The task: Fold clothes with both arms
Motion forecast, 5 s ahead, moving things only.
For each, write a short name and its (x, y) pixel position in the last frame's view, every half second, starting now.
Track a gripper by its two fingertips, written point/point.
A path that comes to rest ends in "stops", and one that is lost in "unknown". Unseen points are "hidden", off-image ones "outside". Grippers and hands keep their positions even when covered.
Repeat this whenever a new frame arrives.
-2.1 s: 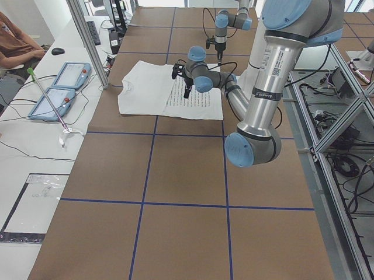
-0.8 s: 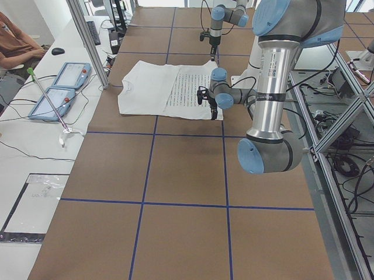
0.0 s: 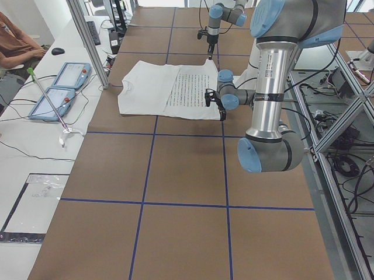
robot's left gripper: (221, 120)/(220, 110) (219, 122)/(217, 111) (218, 123)/(216, 112) (219, 122)/(217, 113) (219, 122)/(217, 114) (218, 119)/(217, 114) (218, 119)/(218, 115) (218, 117)/(218, 114) (219, 111)/(218, 111) (220, 102)/(220, 102) (219, 100)/(219, 100)
robot's right gripper: (211, 60)/(211, 60) (210, 60)/(210, 60) (209, 60)/(210, 59) (209, 60)/(209, 59) (209, 59)/(209, 59) (209, 59)/(209, 59) (209, 59)/(209, 59) (209, 59)/(209, 59) (208, 59)/(208, 59) (207, 57)/(207, 57) (206, 52)/(206, 52)

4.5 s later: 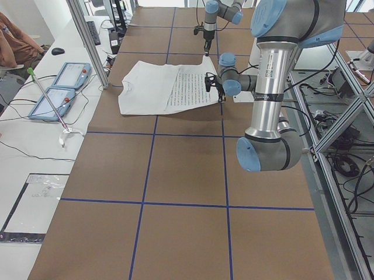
white printed shirt: (170, 88) (171, 87) (172, 86) (177, 85) (184, 85) (189, 86) (182, 87) (177, 88) (175, 87) stops
robot's left gripper: (220, 102)/(220, 101) (219, 100)/(219, 100) (224, 92)/(224, 91) (230, 84)/(230, 84) (243, 77)/(243, 77) (228, 81)/(228, 81) (198, 86)/(198, 86) (183, 91)/(183, 91) (169, 101)/(169, 101) (162, 105)/(162, 105) (157, 102)/(157, 102)
robot's right gripper: (207, 57)/(207, 57) (206, 52)/(206, 52) (209, 48)/(209, 48) (223, 40)/(223, 40) (231, 33)/(231, 33) (215, 37)/(215, 37) (191, 39)/(191, 39) (174, 41)/(175, 41) (166, 45)/(166, 45) (162, 48)/(162, 48) (158, 50)/(158, 50)

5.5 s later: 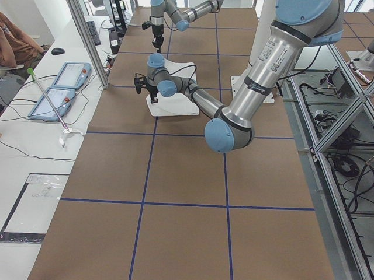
white printed shirt: (172, 89) (173, 90) (173, 91) (173, 92) (173, 92) (173, 92) (173, 92) (175, 89) (178, 86) (187, 80) (201, 73)
robot's left gripper: (153, 103)/(153, 102) (153, 104)/(152, 101) (153, 104)/(151, 92) stops
robot's right gripper: (159, 53)/(160, 53) (160, 56)/(161, 55) (162, 57)/(166, 53) (180, 58)/(184, 53) (182, 64)/(186, 58) (186, 67)/(189, 61) (190, 69)/(192, 64) (191, 67)/(192, 66) (195, 59)/(195, 59) (203, 50)/(203, 50) (227, 49)/(227, 49)

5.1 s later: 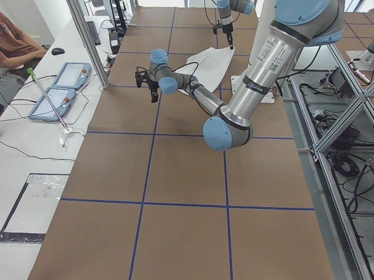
white printed shirt: (203, 72) (206, 72) (208, 72) (209, 72) (209, 72) (209, 72) (209, 72) (208, 73) (205, 73) (203, 73) (197, 76)
robot's left gripper: (153, 102)/(151, 90) (155, 102)/(153, 90) (161, 98)/(159, 86) (175, 91)/(173, 79) (197, 89)/(192, 78) (205, 96)/(200, 87) (207, 100)/(202, 91) (206, 98)/(203, 92) (205, 94)/(205, 93) (197, 91)/(197, 91) (178, 95)/(178, 95)
robot's right gripper: (231, 50)/(231, 50) (237, 52)/(237, 51) (216, 46)/(216, 44) (198, 39)/(200, 38) (194, 37)/(195, 36) (193, 38)/(194, 36) (193, 38)/(194, 37) (192, 38)/(193, 36) (192, 37)/(193, 36) (191, 37)/(192, 35) (189, 36)/(191, 34)

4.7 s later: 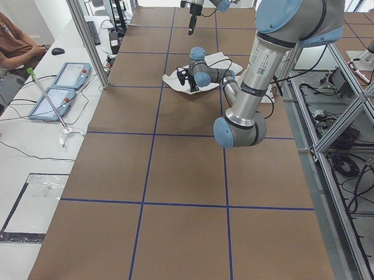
white printed shirt: (202, 73) (194, 77) (184, 81) (174, 85) (171, 86) stops
robot's left gripper: (191, 92)/(191, 91) (171, 98)/(171, 97) (152, 99)/(152, 98) (139, 97)/(139, 96) (136, 97)/(136, 93) (129, 98)/(130, 85) (128, 97)/(129, 84) (148, 85)/(149, 72) (163, 85)/(165, 71) (169, 92)/(170, 78) (170, 96)/(171, 83)
robot's right gripper: (190, 36)/(192, 35) (189, 36)/(190, 34) (188, 37)/(190, 35) (188, 37)/(190, 35) (187, 37)/(189, 35) (185, 38)/(187, 36) (180, 45)/(182, 41) (176, 56)/(177, 48) (175, 69)/(176, 60) (182, 77)/(183, 68) (185, 80)/(186, 71)

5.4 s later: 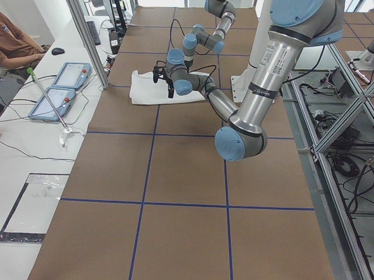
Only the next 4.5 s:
robot's left gripper: (170, 97)/(171, 84) (170, 97)/(171, 84) (170, 97)/(170, 84) (169, 99)/(169, 86) (168, 100)/(169, 86) (168, 100)/(169, 87) (169, 99)/(170, 86) (185, 97)/(183, 84) (201, 97)/(196, 86) (210, 99)/(204, 89)
robot's right gripper: (186, 80)/(186, 70) (187, 79)/(187, 70) (187, 79)/(187, 69) (188, 77)/(188, 67) (186, 75)/(186, 65) (187, 67)/(186, 57) (187, 62)/(186, 53) (190, 58)/(189, 50) stops

